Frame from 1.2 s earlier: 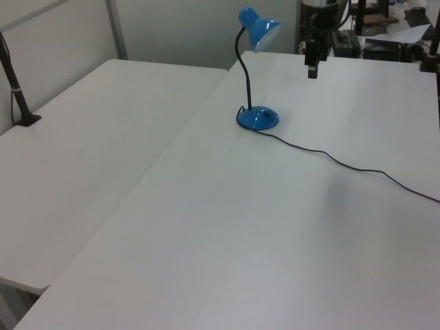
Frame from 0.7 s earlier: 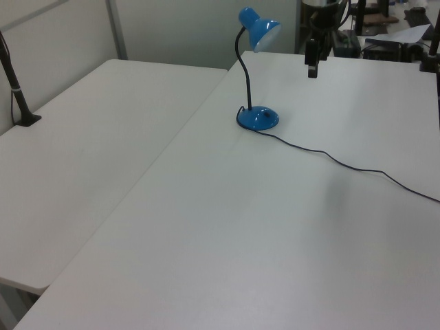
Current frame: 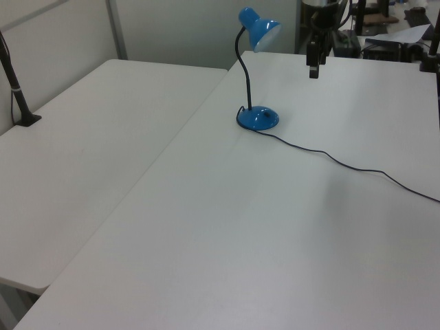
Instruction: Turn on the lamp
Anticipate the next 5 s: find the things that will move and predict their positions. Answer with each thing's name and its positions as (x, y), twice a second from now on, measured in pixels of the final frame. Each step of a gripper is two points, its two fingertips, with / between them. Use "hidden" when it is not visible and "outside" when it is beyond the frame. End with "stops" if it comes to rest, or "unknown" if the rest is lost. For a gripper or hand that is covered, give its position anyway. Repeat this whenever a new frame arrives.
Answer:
gripper: (321, 64)/(314, 77) (318, 72)/(318, 73) (312, 74)/(312, 74) (298, 80)/(298, 81) (280, 100)/(280, 100) (268, 108)/(267, 108) (261, 111)/(261, 111) (262, 109)/(262, 109) (263, 109)/(263, 109) stops

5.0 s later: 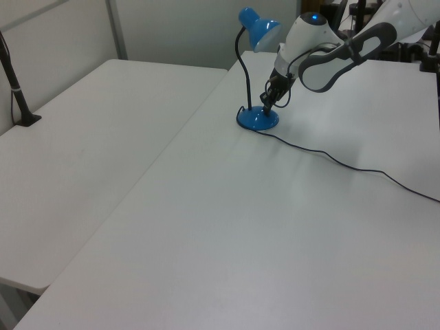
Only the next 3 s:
gripper: (266, 110)/(266, 110) (267, 111)/(266, 111) (267, 111)/(266, 111) (268, 110)/(267, 110) (267, 109)/(267, 109) (278, 110)/(278, 110) (299, 93)/(298, 95)

